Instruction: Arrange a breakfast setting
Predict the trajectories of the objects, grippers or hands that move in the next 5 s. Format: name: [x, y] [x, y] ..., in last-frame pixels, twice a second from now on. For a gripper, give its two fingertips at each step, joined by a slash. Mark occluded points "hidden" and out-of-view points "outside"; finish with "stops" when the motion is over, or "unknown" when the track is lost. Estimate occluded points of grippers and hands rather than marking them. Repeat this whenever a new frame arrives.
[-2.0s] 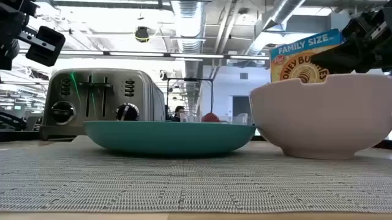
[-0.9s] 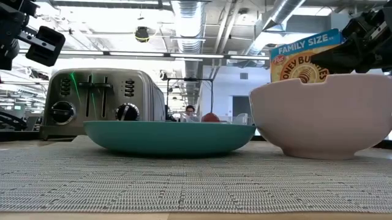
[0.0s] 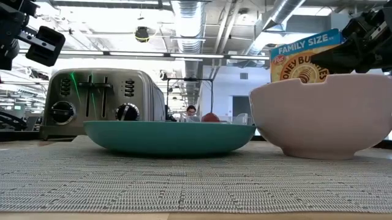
robot's left gripper: outside outside [88, 36]/[88, 36] [105, 33]/[105, 33] [110, 21]/[110, 21] [136, 9]/[136, 9] [160, 11]/[160, 11] [164, 28]/[166, 25] [182, 51]/[184, 44] [147, 82]/[135, 70] [117, 86]/[90, 80]
robot's right gripper: [310, 62]/[309, 63] [310, 62]/[309, 63] [310, 62]/[309, 63] [310, 62]/[309, 63] [310, 62]/[309, 63] [309, 62]/[309, 63] [309, 53]/[308, 55] [309, 50]/[308, 51] [309, 50]/[308, 52] [310, 58]/[310, 59] [311, 59]/[310, 61]

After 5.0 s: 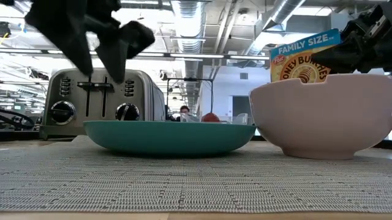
teal plate: [170, 138] [170, 138] [167, 132] [112, 129] [91, 134] [88, 136] stops
robot's left gripper: [117, 86]/[90, 80] [110, 140]/[86, 145] [98, 141]/[96, 142] [32, 131]/[31, 131] [24, 132]/outside [105, 48]/[86, 40] [134, 10]/[121, 2] [140, 14]/[128, 8] [142, 15]/[131, 9] [148, 18]/[139, 12] [152, 14]/[141, 7]
robot's right gripper: [311, 59]/[310, 61] [311, 60]/[310, 61] [311, 60]/[310, 61] [311, 60]/[310, 62] [311, 59]/[310, 61] [320, 7]/[309, 27] outside outside/[328, 3] [349, 19]/[355, 24] [362, 36]/[367, 41] [352, 47]/[360, 53]

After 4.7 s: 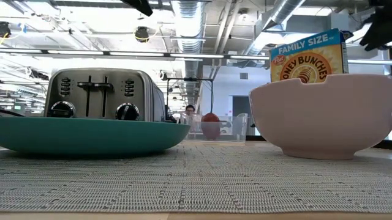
Honey Bunches of Oats cereal box: [309, 89] [309, 89] [309, 89] [309, 89] [309, 89] [308, 89] [309, 90] [302, 72] [259, 31] [229, 10] [203, 4]
robot's left gripper: [151, 15]/[141, 8] [150, 12]/[138, 4] [149, 12]/[138, 4] [149, 12]/[138, 4] [155, 7]/outside [157, 5]/outside [155, 4]/outside [173, 11]/[165, 0] [170, 26]/[165, 13] [157, 21]/[153, 1] [164, 4]/outside
robot's right gripper: [360, 46]/[365, 51] [349, 46]/[361, 52] [341, 50]/[353, 54] [333, 50]/[346, 52] [328, 43]/[341, 43] [319, 51]/[334, 49] [317, 61]/[323, 60] [314, 41]/[314, 41] outside outside outside

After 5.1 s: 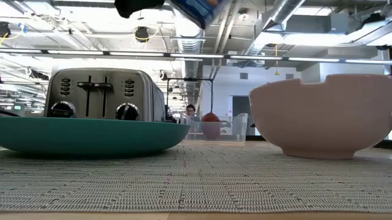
Honey Bunches of Oats cereal box: [199, 4] hidden hidden hidden [170, 3] [159, 6] [182, 9] [212, 14] [236, 20] stops
robot's left gripper: [165, 0]/outside outside outside outside outside outside [131, 6]/outside outside outside outside outside

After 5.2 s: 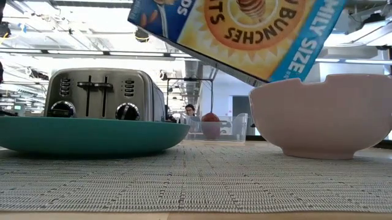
Honey Bunches of Oats cereal box: [239, 20] [242, 20] [245, 21] [246, 22] [245, 22] [246, 22] [248, 21] [251, 20] [254, 18] [252, 20] [251, 21]

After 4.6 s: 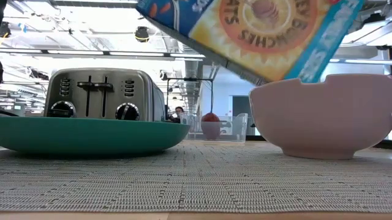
Honey Bunches of Oats cereal box: [251, 20] [251, 21] [251, 21] [248, 19] [242, 16] [234, 12] [218, 8] [209, 7] [194, 7] hidden hidden

